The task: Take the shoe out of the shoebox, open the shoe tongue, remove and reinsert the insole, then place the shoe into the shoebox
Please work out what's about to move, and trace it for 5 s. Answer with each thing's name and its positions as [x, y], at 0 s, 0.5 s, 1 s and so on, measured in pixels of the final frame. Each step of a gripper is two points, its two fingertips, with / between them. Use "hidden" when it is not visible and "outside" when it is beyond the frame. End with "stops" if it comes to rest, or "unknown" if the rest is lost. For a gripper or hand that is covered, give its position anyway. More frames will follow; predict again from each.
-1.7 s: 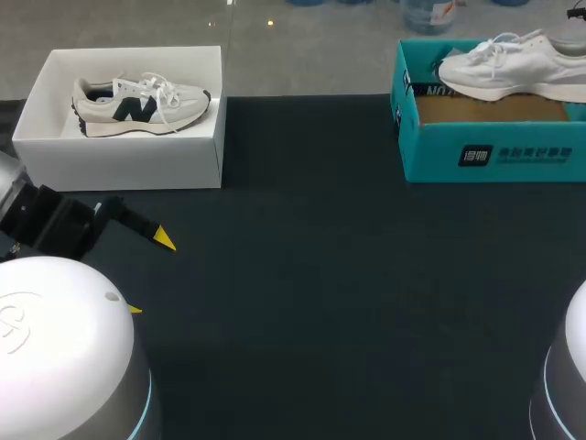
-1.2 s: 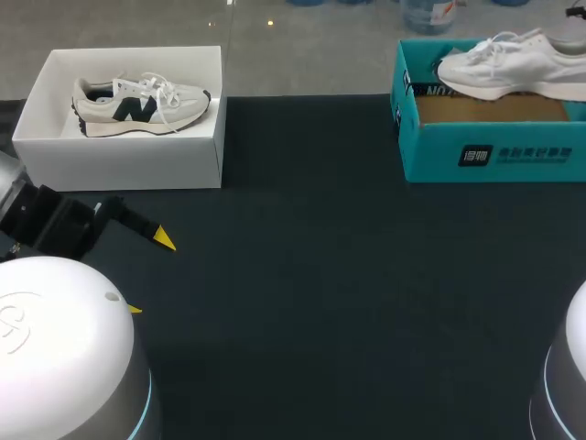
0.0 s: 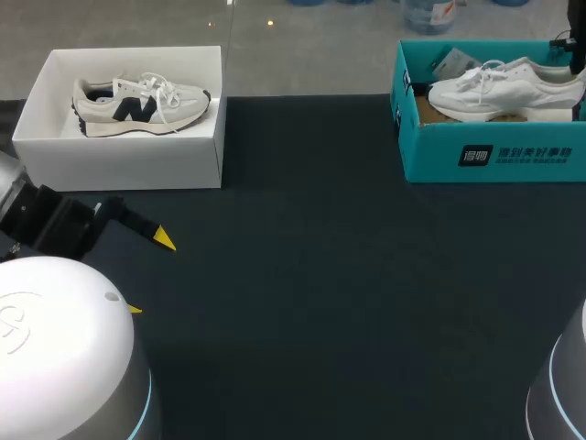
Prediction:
plain white sneaker: [508, 93] [505, 115] [503, 127] [502, 132] stops
robot's left gripper: [171, 253]/[141, 308] [170, 253]/[141, 308] [170, 253]/[141, 308] [171, 253]/[141, 308] [171, 253]/[141, 308] [170, 253]/[141, 308] [171, 253]/[141, 308] [141, 224]/[100, 270] [102, 199]/[54, 224] [93, 192]/[40, 204] [94, 189]/[41, 201]
robot's right gripper: [580, 86]/[584, 85] [575, 109]/[580, 109] [567, 125]/[572, 125] [566, 126]/[576, 125] [561, 104]/[580, 101] [537, 80]/[582, 77] [532, 77]/[578, 73] stops

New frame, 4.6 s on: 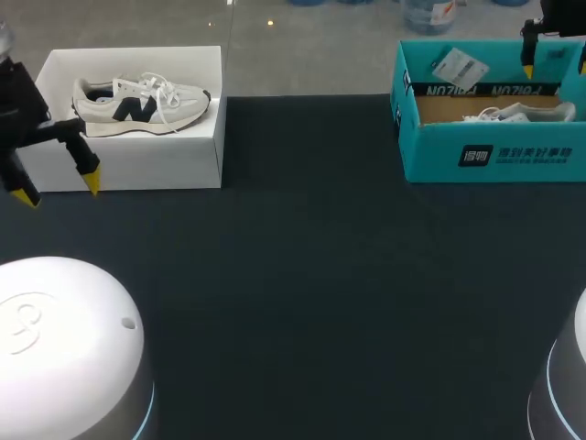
robot's left gripper: [94, 191]/[41, 203] [94, 183]/[42, 192] [96, 168]/[44, 172] [90, 126]/[41, 127] [92, 108]/[48, 109] [96, 99]/[53, 98] [96, 96]/[52, 95] [95, 92]/[53, 92] [88, 86]/[47, 86] [92, 86]/[52, 85] [96, 96]/[56, 96]

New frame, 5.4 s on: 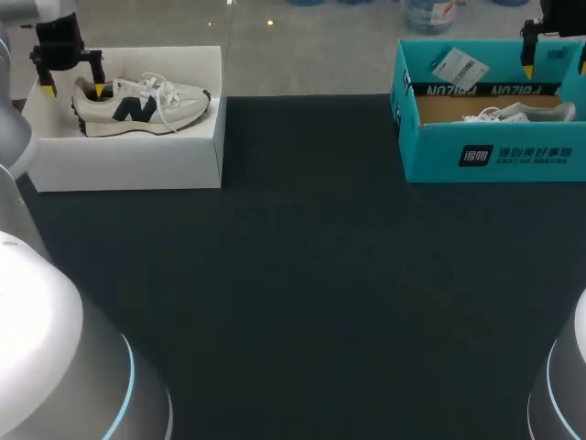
white sneaker with black N logo: [139, 106] [139, 106] [140, 106] [139, 103] [129, 79] [116, 30] [117, 14] [118, 27] [139, 64] [176, 116] [205, 153]
robot's left gripper: [97, 94]/[58, 95] [96, 92]/[61, 95] [83, 96]/[76, 96] [79, 93]/[74, 93] [65, 69]/[60, 69] [42, 8]/[37, 8] outside [38, 5]/[33, 4] [56, 44]/[50, 43] [95, 99]/[89, 99] [106, 130]/[99, 130]

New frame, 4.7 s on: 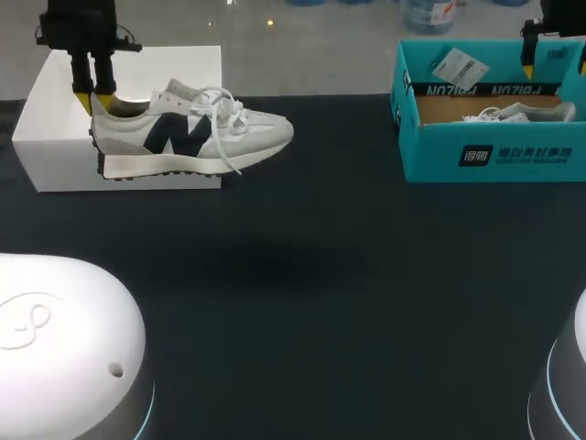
white sneaker with black N logo: [188, 134] [216, 165] [257, 198] [281, 213] [293, 224] [304, 241] [306, 265] [309, 280] [311, 292] [308, 301] [306, 302]
robot's left gripper: [102, 116]/[96, 115] [120, 141]/[113, 140] [168, 172]/[161, 171] [201, 167]/[195, 165] [208, 166]/[202, 164] [219, 197]/[214, 195] [221, 222]/[215, 220] [227, 239]/[221, 237] [233, 254]/[228, 253] [232, 267]/[227, 266] [247, 263]/[216, 257]

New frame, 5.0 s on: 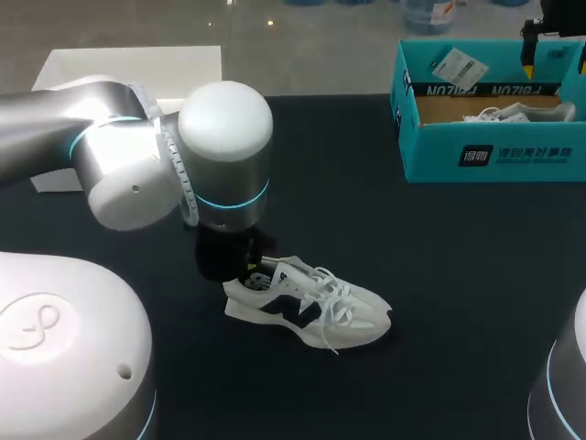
robot's left gripper: [247, 263]/[216, 257] [225, 221]/[174, 222] [185, 190]/[135, 202] [180, 193]/[130, 206] [161, 201]/[117, 230] [140, 214]/[107, 257] [136, 223]/[105, 266] [126, 226]/[106, 271] [123, 258]/[104, 301] [113, 262]/[95, 304] [112, 262]/[99, 304]

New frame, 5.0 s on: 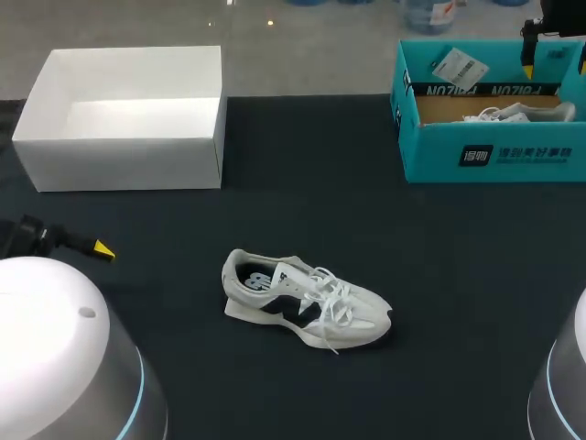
robot's left gripper: [112, 262]/[99, 304] [112, 264]/[100, 308] [145, 264]/[132, 307] [187, 266]/[174, 308] [220, 268]/[208, 309] [236, 273]/[224, 313] [235, 280]/[223, 320] [233, 289]/[220, 331] [245, 286]/[234, 328] [247, 291]/[239, 325] [248, 294]/[241, 328]

